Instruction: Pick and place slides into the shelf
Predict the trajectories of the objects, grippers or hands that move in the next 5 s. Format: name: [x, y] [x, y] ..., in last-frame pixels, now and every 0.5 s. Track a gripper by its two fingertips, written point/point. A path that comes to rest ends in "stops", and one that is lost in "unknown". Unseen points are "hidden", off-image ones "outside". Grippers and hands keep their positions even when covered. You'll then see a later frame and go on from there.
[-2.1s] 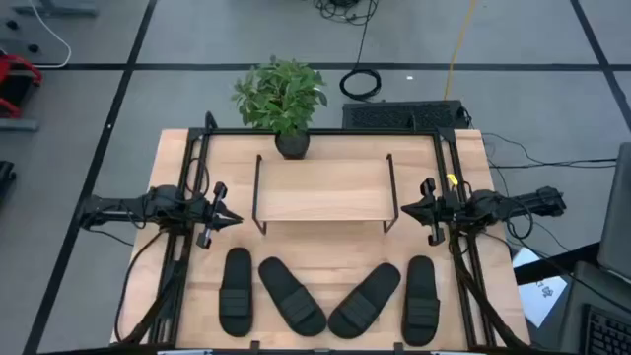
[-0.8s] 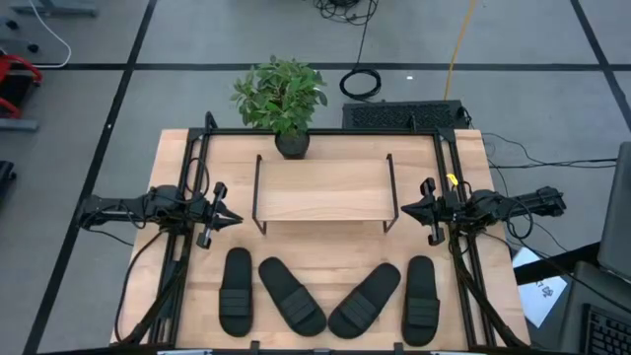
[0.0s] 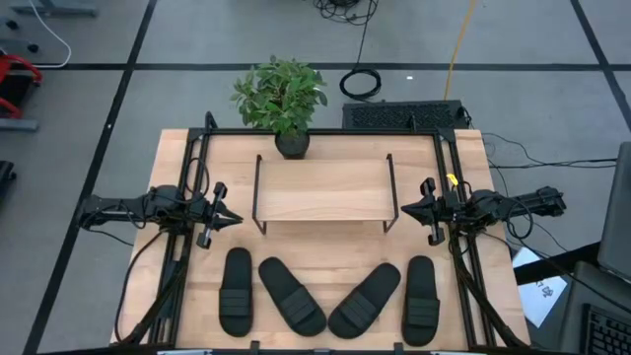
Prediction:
robot's right gripper: [402, 209]/[402, 209] [402, 209]/[402, 209] [402, 209]/[402, 209] [402, 209]/[402, 209] [402, 209]/[402, 209] [402, 209]/[402, 209] [402, 209]/[402, 209] [402, 207]/[402, 207] [403, 206]/[403, 206] [412, 210]/[411, 209] [399, 239]/[395, 226]

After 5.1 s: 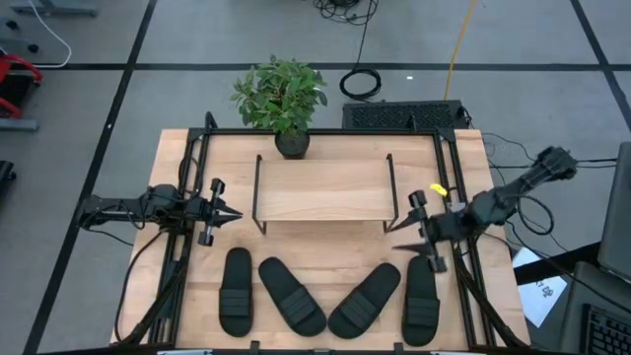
robot's right gripper: [395, 247]/[390, 231] [376, 282]/[379, 260] [375, 290]/[378, 268] [377, 297]/[378, 279] [378, 302]/[376, 287] [374, 300]/[374, 285] [375, 305]/[375, 289] [371, 313]/[371, 296] [375, 309]/[374, 292] [376, 314]/[375, 297] [370, 316]/[371, 299]

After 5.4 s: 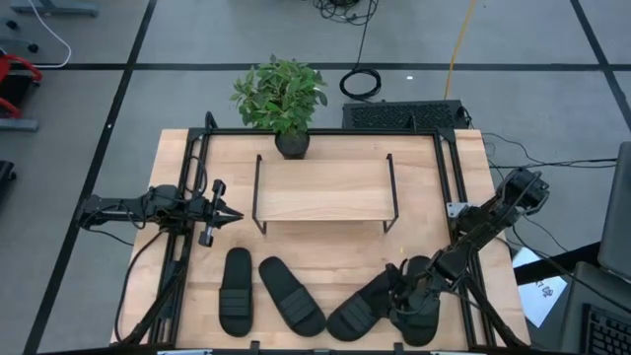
black slide sandal: [364, 306] [364, 306] [364, 306] [368, 296] [373, 283] [375, 245] [376, 209] [372, 187] [368, 180] [366, 183] [365, 185]
robot's right gripper: [368, 315]/[368, 298] [367, 322]/[366, 305] [362, 315]/[361, 304] [363, 310]/[363, 309] [377, 301]/[377, 300] [384, 271]/[384, 271] [385, 221]/[385, 221] [378, 199]/[378, 199] [369, 187]/[369, 187] [367, 188]/[367, 188] [366, 191]/[366, 191]

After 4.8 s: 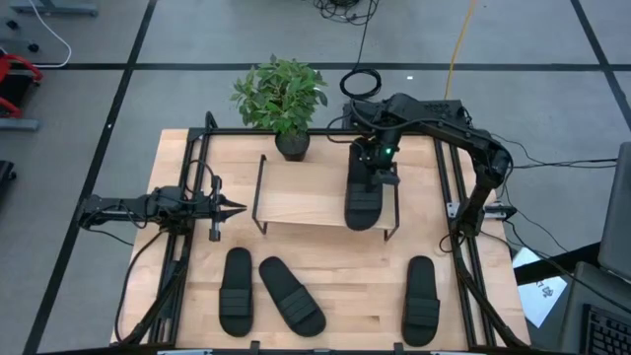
robot's right gripper: [366, 190]/[366, 190] [367, 191]/[367, 191] [367, 195]/[367, 194] [366, 188]/[366, 180] [377, 173]/[375, 163] [370, 216]/[370, 216] [372, 252]/[372, 252] [381, 243]/[381, 242] [386, 237]/[386, 237] [388, 230]/[388, 230] [389, 227]/[389, 227]

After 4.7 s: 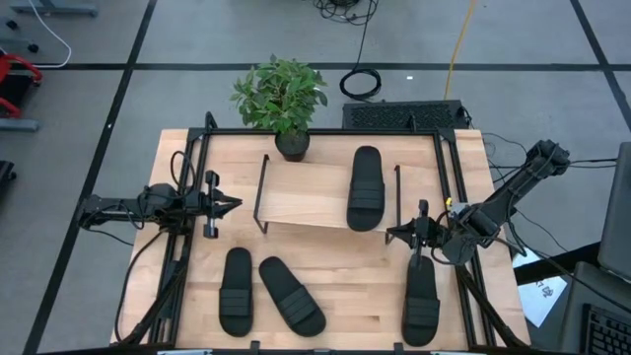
robot's left gripper: [242, 200]/[242, 203] [242, 200]/[242, 203] [242, 200]/[242, 203] [242, 200]/[242, 203] [242, 200]/[242, 203] [242, 200]/[242, 203] [242, 201]/[242, 203] [242, 202]/[242, 204] [240, 223]/[239, 225] [263, 243]/[263, 243] [264, 275]/[264, 275]
robot's right gripper: [388, 230]/[388, 230] [387, 231]/[387, 231] [386, 244]/[386, 244] [388, 228]/[388, 228] [383, 245]/[383, 245] [398, 234]/[398, 234] [411, 247]/[411, 247] stops

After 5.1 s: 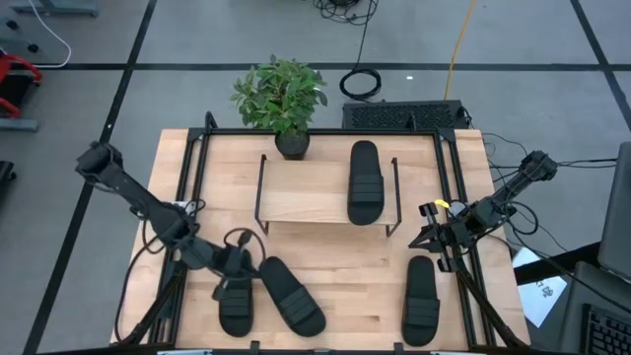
black slide sandal: [293, 297] [293, 297] [293, 297] [293, 297] [293, 297] [293, 297] [290, 297] [280, 294] [273, 282] [290, 249] [299, 205]
robot's left gripper: [264, 279]/[264, 280] [275, 293]/[275, 295] [281, 286]/[276, 300] [284, 284]/[280, 304] [286, 295]/[282, 315] [290, 296]/[285, 316] [285, 314]/[283, 317] [275, 317]/[275, 317] [259, 308]/[259, 308] [277, 274]/[277, 274] [287, 224]/[287, 224]

